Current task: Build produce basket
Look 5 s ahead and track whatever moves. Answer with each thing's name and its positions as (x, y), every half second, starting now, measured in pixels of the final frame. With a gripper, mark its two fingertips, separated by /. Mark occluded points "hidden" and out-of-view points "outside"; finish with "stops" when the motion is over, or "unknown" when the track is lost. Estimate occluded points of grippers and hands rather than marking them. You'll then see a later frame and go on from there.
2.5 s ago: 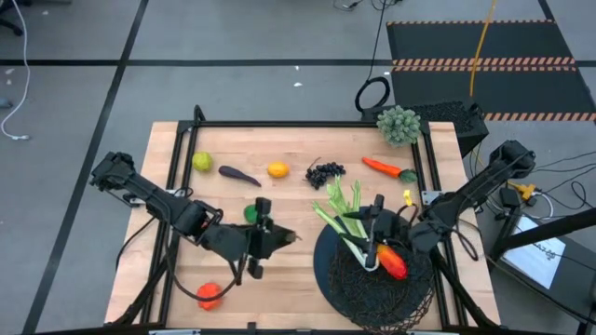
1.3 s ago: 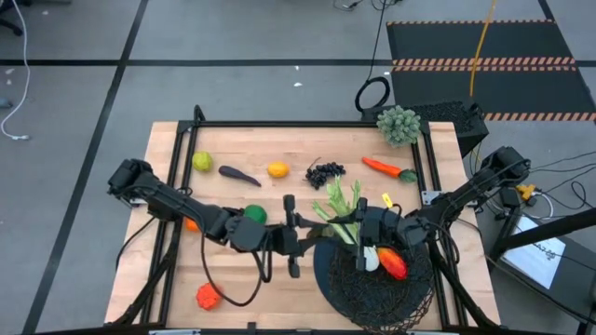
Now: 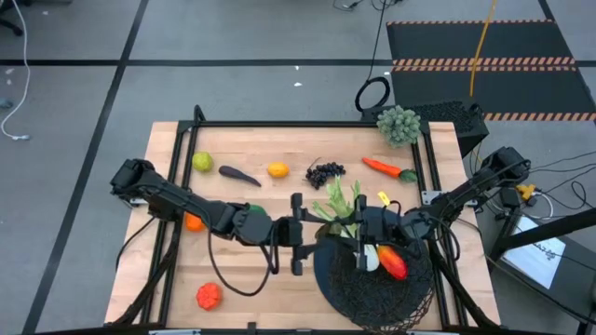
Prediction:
small dark green cucumber: (329, 230) (340, 239) (351, 248) (359, 256) (361, 266) (364, 271) stops
robot's left gripper: (332, 224)/(332, 245) (299, 208)/(301, 229) (291, 225)/(292, 240) (292, 226)/(293, 240) (292, 226)/(293, 240) (289, 221)/(291, 235) (283, 206)/(286, 219) (283, 201)/(285, 213) stops
robot's right gripper: (325, 233)/(325, 222) (327, 246)/(326, 236) (339, 257)/(339, 248) (349, 266)/(350, 258) (349, 272)/(349, 260) (352, 265)/(350, 251) (358, 247)/(356, 232) (363, 213)/(365, 198) (383, 156)/(391, 145) (381, 163)/(386, 152) (382, 173)/(387, 161)

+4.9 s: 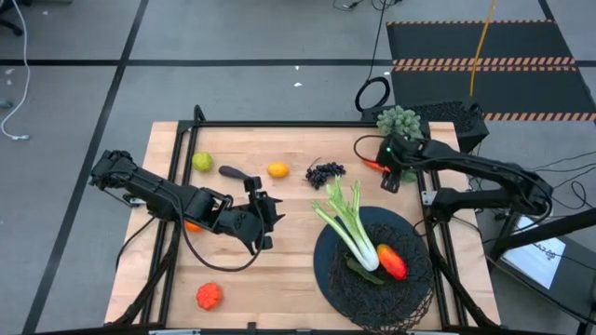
orange carrot with leaves: (388, 169) (388, 169) (388, 172) (394, 182) (399, 191) (404, 206) (405, 246) (401, 289) (396, 295) stops
robot's left gripper: (283, 201)/(285, 213) (283, 201)/(285, 213) (283, 201)/(285, 213) (283, 201)/(285, 213) (284, 201)/(286, 214) (284, 201)/(286, 214) (284, 201)/(286, 214) (286, 210)/(289, 222) (295, 231)/(298, 245) stops
robot's right gripper: (382, 173)/(387, 162) (382, 174)/(387, 162) (384, 178)/(388, 169) (383, 173)/(386, 167) (387, 179)/(391, 174) (397, 212)/(402, 208) (396, 250)/(399, 246) (392, 300)/(395, 293) (387, 304)/(391, 296) (392, 305)/(396, 297) (394, 306)/(397, 298)

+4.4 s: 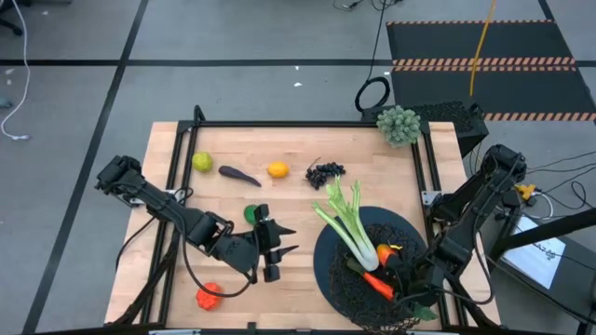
green lime: (254, 215) (254, 215) (254, 215) (254, 215) (254, 215) (254, 215) (254, 215) (255, 215) (260, 215) (279, 239) (296, 281)
robot's left gripper: (296, 233)/(299, 246) (296, 233)/(298, 246) (296, 233)/(298, 246) (295, 233)/(298, 246) (290, 231)/(292, 244) (264, 210)/(266, 226) (259, 204)/(256, 225) (256, 206)/(252, 225) (261, 207)/(260, 222) (279, 232)/(280, 248) (294, 272)/(294, 293)
robot's right gripper: (392, 305)/(396, 297) (394, 306)/(397, 298) (393, 307)/(397, 297) (376, 304)/(379, 291) (359, 294)/(359, 277) (354, 293)/(354, 276) (356, 306)/(355, 287) (354, 307)/(353, 288) (354, 309)/(352, 290) (349, 307)/(349, 288) (320, 309)/(321, 288)

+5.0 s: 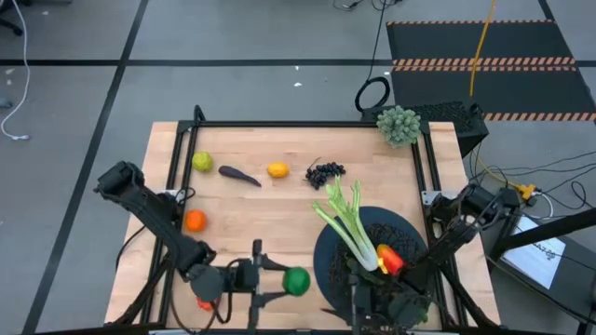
green lime: (296, 281) (315, 290) (319, 288) (324, 285) (325, 285) (332, 287) (349, 279) (352, 276) (362, 289) (352, 284) (352, 284)
robot's left gripper: (294, 272)/(294, 293) (310, 281)/(310, 303) (317, 278)/(317, 299) (319, 277)/(320, 298) (318, 279)/(319, 300) (302, 278)/(304, 309) (299, 278)/(301, 301) (301, 272)/(303, 292) (296, 252)/(299, 271) (276, 220)/(281, 237) (230, 219)/(236, 234)
robot's right gripper: (320, 309)/(321, 288) (317, 306)/(318, 282) (315, 304)/(317, 279) (313, 296)/(315, 274) (313, 295)/(315, 276) (321, 299)/(323, 280) (348, 293)/(350, 277) (353, 291)/(356, 273) (358, 298)/(360, 277) (362, 288)/(361, 265) (359, 273)/(359, 252)

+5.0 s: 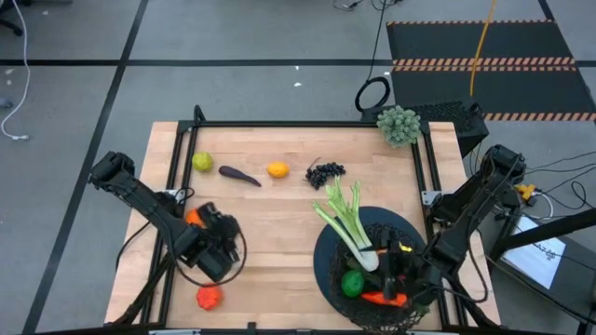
round orange: (195, 221) hidden hidden hidden (194, 220) (194, 220) (194, 220) (237, 226) (270, 241) (286, 248) (296, 244)
robot's left gripper: (230, 219)/(236, 234) (212, 212)/(215, 230) (197, 207)/(197, 231) (196, 206)/(195, 230) (198, 207)/(198, 228) (197, 213)/(198, 225) (200, 214)/(201, 226) (236, 212)/(237, 226) (274, 224)/(273, 240) (271, 244)/(271, 261) (281, 250)/(280, 276)

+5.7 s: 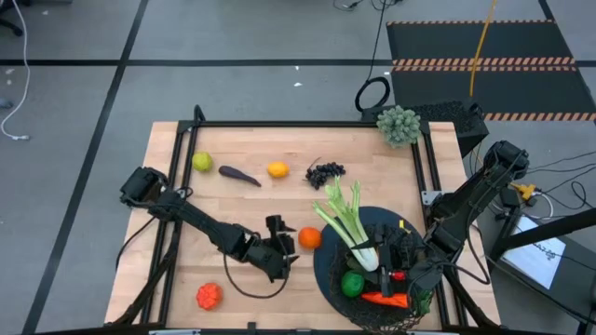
round orange: (309, 238) (308, 248) (308, 252) (308, 257) (311, 264) (317, 272) (317, 275) (318, 279) (337, 284) (360, 289) (374, 292)
robot's left gripper: (296, 231)/(299, 256) (302, 236)/(303, 262) (306, 232)/(308, 257) (308, 238)/(309, 263) (317, 254)/(313, 281) (322, 262)/(317, 289) (322, 263)/(317, 290) (319, 260)/(312, 292) (294, 238)/(295, 266) (292, 240)/(293, 265) (291, 244)/(291, 268)
robot's right gripper: (351, 272)/(350, 249) (351, 272)/(350, 249) (351, 272)/(350, 250) (350, 272)/(349, 249) (335, 291)/(333, 268) (323, 292)/(320, 262) (314, 291)/(312, 264) (314, 292)/(312, 268) (327, 299)/(324, 271) (356, 302)/(354, 277) (375, 297)/(378, 277)

